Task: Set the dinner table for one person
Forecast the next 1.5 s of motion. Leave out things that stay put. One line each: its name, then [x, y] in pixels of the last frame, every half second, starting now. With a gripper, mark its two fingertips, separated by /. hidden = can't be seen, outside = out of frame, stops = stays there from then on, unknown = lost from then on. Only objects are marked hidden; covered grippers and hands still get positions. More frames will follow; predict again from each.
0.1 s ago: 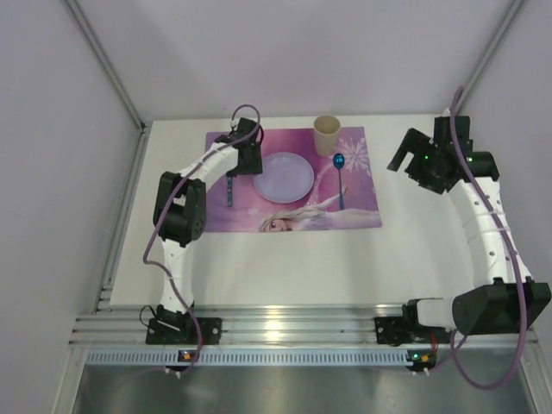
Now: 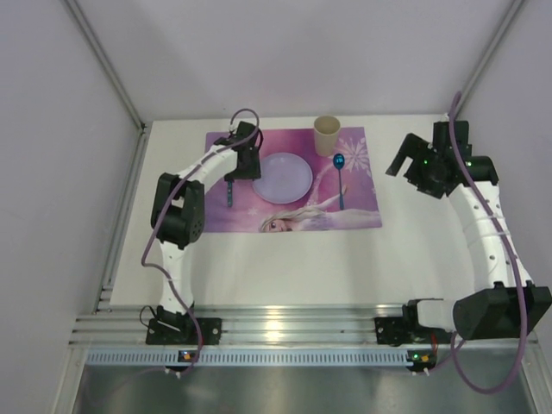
robot's left gripper: [234, 180]/[253, 178] [240, 175]/[266, 175] [200, 220]/[223, 214] [178, 220]/[206, 212]
robot's right gripper: [389, 171]/[419, 187] [385, 172]/[415, 181] [368, 231]/[392, 236] [361, 235]/[385, 241]

